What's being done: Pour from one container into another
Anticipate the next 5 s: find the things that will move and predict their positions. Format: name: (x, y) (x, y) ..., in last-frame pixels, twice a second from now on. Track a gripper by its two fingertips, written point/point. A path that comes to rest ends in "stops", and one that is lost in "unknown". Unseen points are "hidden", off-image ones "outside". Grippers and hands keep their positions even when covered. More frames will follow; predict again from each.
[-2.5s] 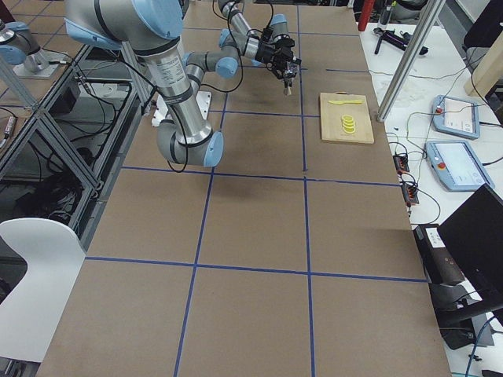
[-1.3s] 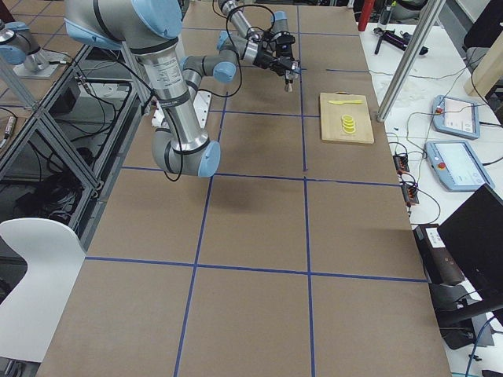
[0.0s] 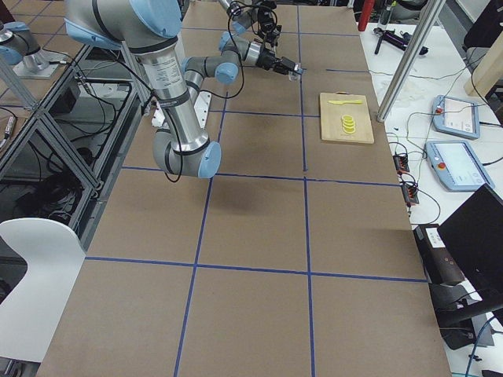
steel jigger: (273, 49) (270, 45) (267, 41) (265, 39) (265, 43) (265, 47) (265, 50) (265, 53) stops
robot's left gripper: (275, 49)/(272, 50) (274, 30)/(271, 31) (271, 27)/(268, 28) (264, 34)/(262, 34) (261, 36)/(260, 37) (262, 40)/(261, 42) (264, 43)/(262, 45) (267, 46)/(265, 48) (267, 49)/(266, 51) stops

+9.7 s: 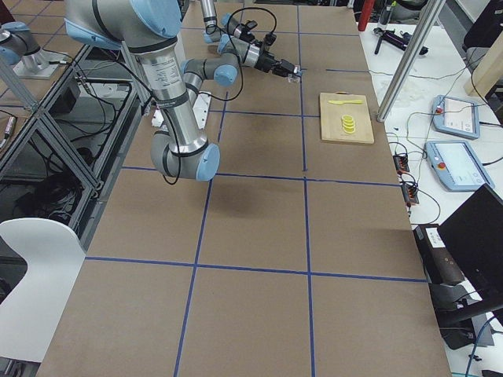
robot's left gripper: (266, 58)/(264, 59) (266, 58)/(264, 59) (266, 58)/(264, 59) (266, 58)/(264, 60) (266, 58)/(263, 60) (267, 55)/(261, 60) (269, 51)/(260, 56) (272, 45)/(264, 50) (275, 40)/(265, 46) (286, 27)/(275, 34) (305, 9)/(295, 18)

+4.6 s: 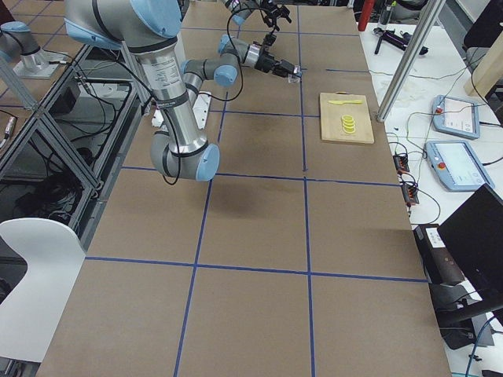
small clear glass cup: (294, 76) (294, 76) (294, 77) (293, 77) (293, 78) (291, 85) (288, 100) (284, 117) (280, 135) (277, 152) (274, 165)
robot's left gripper: (289, 25)/(278, 32) (308, 5)/(298, 14) outside/(307, 1) outside/(295, 6) outside/(284, 4) stops
robot's right gripper: (298, 78)/(302, 76) (298, 78)/(301, 76) (298, 78)/(301, 76) (298, 78)/(301, 76) (297, 79)/(301, 77) (295, 86)/(299, 86) (292, 102)/(295, 103) (289, 119)/(291, 122) (285, 133)/(286, 139) (284, 155)/(284, 162) (281, 165)/(281, 173)

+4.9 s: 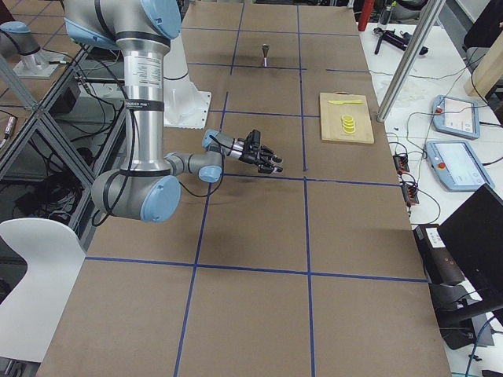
small clear glass cup: (275, 164) (271, 168) (267, 171) (264, 174) stops
robot's right gripper: (282, 162)/(282, 170) (276, 167)/(277, 175) (272, 170)/(272, 178) (271, 173)/(271, 181) (271, 173)/(271, 182) (270, 170)/(270, 184) (269, 167)/(269, 183) (271, 163)/(270, 178) (271, 165)/(271, 180) (271, 164)/(271, 179) (271, 158)/(271, 173)

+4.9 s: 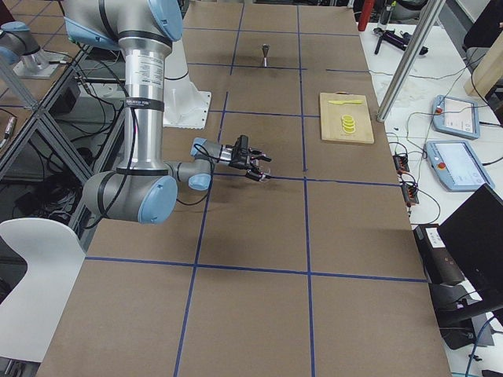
robot's right gripper: (271, 161)/(271, 176) (272, 149)/(273, 165) (292, 155)/(295, 171) (304, 185)/(311, 203) (291, 212)/(298, 236) (262, 234)/(265, 261) (254, 243)/(255, 271) (254, 245)/(255, 272) stops

